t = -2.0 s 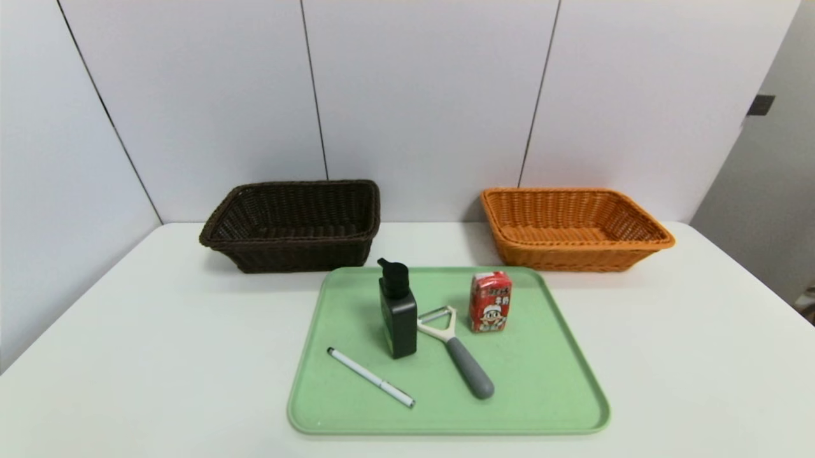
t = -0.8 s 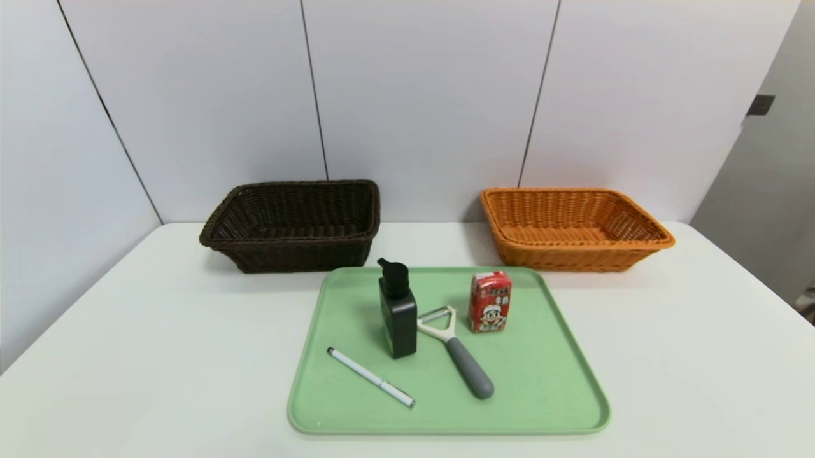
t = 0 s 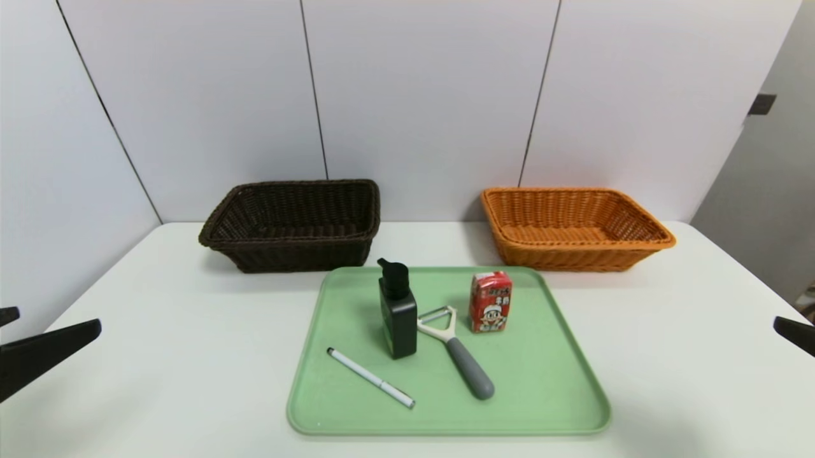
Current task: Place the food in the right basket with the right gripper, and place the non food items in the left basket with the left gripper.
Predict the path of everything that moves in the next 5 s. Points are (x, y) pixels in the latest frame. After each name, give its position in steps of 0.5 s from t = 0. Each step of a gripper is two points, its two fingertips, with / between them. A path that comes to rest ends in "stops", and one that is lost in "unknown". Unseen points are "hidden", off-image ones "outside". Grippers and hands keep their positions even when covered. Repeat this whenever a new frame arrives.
left gripper: (101, 326)/(19, 313) (190, 304)/(125, 280) (270, 303)/(215, 268) (349, 303)/(304, 259) (350, 350)/(330, 286) (351, 389)/(352, 310) (356, 408)/(365, 324) (355, 418)/(368, 334) (362, 413)/(375, 334) (361, 415)/(374, 341) (359, 413)/(373, 341)
right gripper: (774, 323)/(814, 316) (705, 297)/(779, 289) (653, 289)/(723, 278) (603, 282)/(666, 268) (595, 285)/(656, 270) (592, 286)/(652, 270) (594, 281)/(650, 266) (596, 282)/(646, 266) (598, 289)/(645, 271) stops

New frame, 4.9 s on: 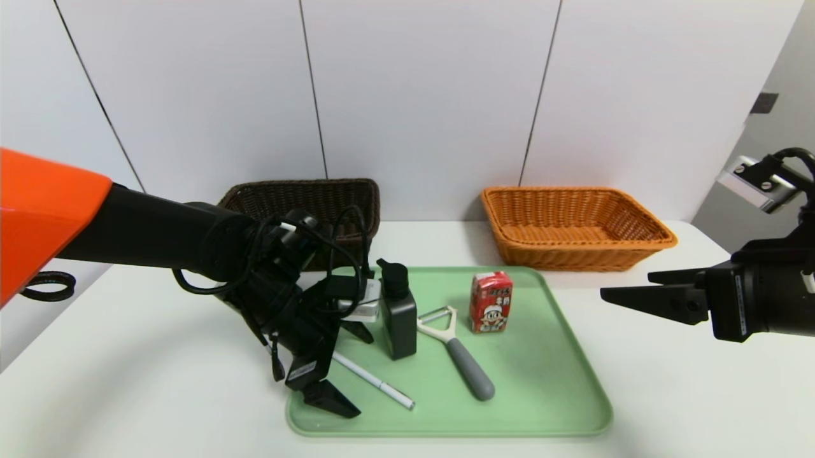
white pen: (371, 377) (371, 377) (371, 377) (370, 377) (365, 376) (350, 360) (303, 289) (280, 198) (280, 181) (284, 209) (291, 226)
left gripper: (359, 413)/(373, 341) (359, 413)/(373, 341) (361, 404)/(373, 347) (365, 388)/(371, 364) (362, 380)/(366, 370) (345, 366)/(348, 354) (300, 296)/(302, 284) (280, 203)/(280, 194) (280, 186)/(279, 178) (282, 209)/(279, 199) (284, 210)/(277, 191)
right gripper: (600, 294)/(648, 276) (602, 293)/(649, 275) (603, 294)/(650, 276) (604, 295)/(651, 277) (604, 295)/(652, 278) (604, 296)/(651, 280) (604, 298)/(651, 282) (604, 302)/(652, 287) (607, 310)/(655, 295) stops

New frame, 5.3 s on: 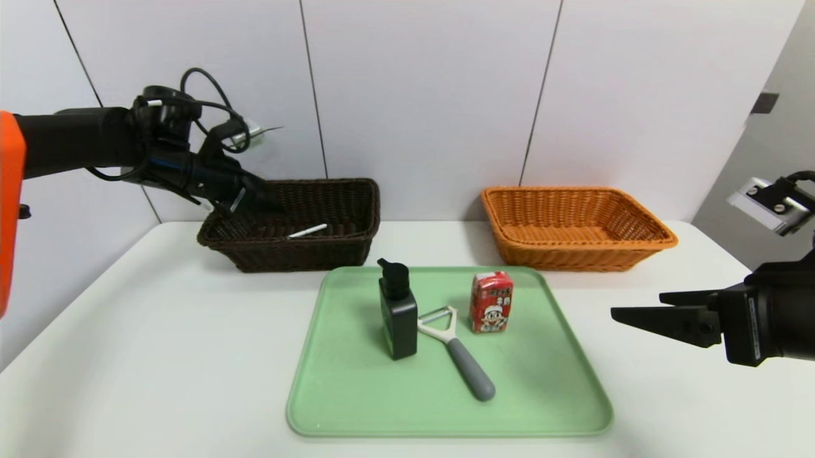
left gripper: (285, 211)/(275, 187) (291, 180)/(274, 173) (311, 264)/(272, 243) (358, 337)/(294, 310) (405, 357)/(322, 341) (427, 356)/(339, 350) (437, 352)/(353, 349) (438, 336)/(361, 332) (431, 317)/(362, 315) (426, 308)/(362, 306) (425, 306)/(361, 305)

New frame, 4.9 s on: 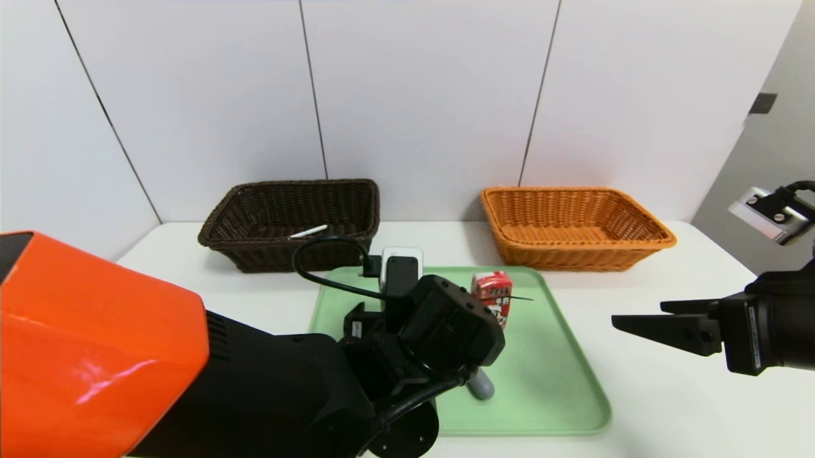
black pump bottle: hidden hidden hidden hidden hidden hidden hidden (287, 144) (255, 144) (271, 174) (284, 204)
left gripper: (425, 307)/(360, 305) (426, 305)/(363, 303) (425, 306)/(366, 305) (417, 309)/(379, 309) (413, 306)/(381, 306) (386, 251)/(352, 251) (346, 190)/(311, 190) (306, 146)/(274, 144) (271, 141)/(239, 140) (286, 173)/(257, 172) (298, 204)/(271, 202)

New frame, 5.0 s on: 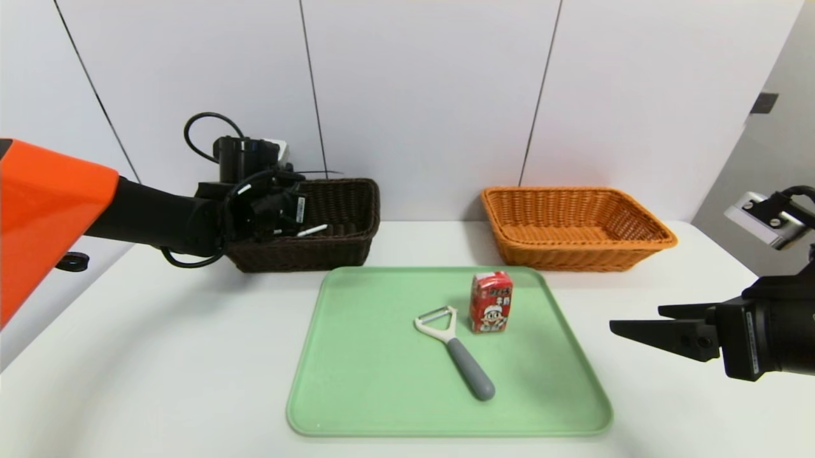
black pump bottle: (284, 204) (288, 209) (296, 217) (313, 228) (320, 233) stops
left gripper: (298, 204)/(271, 202) (306, 201)/(261, 195) (296, 177)/(247, 169) (277, 157)/(223, 149) (299, 195)/(238, 186) (359, 252)/(289, 244) (397, 286)/(328, 278) (435, 320)/(367, 312) (471, 352)/(404, 343) (483, 361)/(417, 351) (482, 360)/(419, 354)
right gripper: (610, 326)/(657, 309) (609, 325)/(658, 309) (611, 324)/(659, 309) (615, 323)/(663, 307) (616, 323)/(665, 307) (616, 326)/(665, 311) (616, 331)/(664, 316) (615, 336)/(664, 320) (615, 340)/(663, 325) stops

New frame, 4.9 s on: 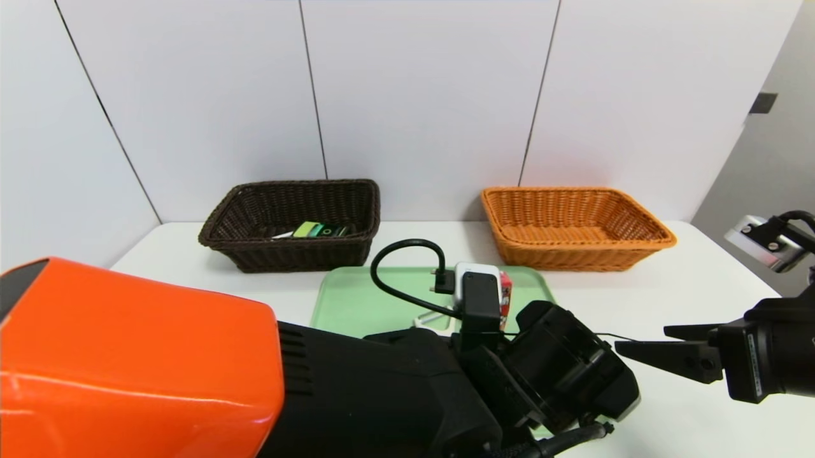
peeler with grey handle: (458, 352) (458, 352) (458, 352) (458, 352) (458, 353) (458, 355) (449, 345) (436, 332) (357, 336) (322, 369) (322, 373)
left gripper: (481, 359)/(418, 352) (488, 367)/(427, 363) (491, 369)/(430, 366) (487, 363)/(430, 362) (480, 360)/(437, 361) (473, 360)/(450, 362) (460, 347)/(442, 349) (447, 332)/(429, 333) (371, 282)/(357, 282) (316, 225)/(305, 225) (303, 206)/(292, 206)

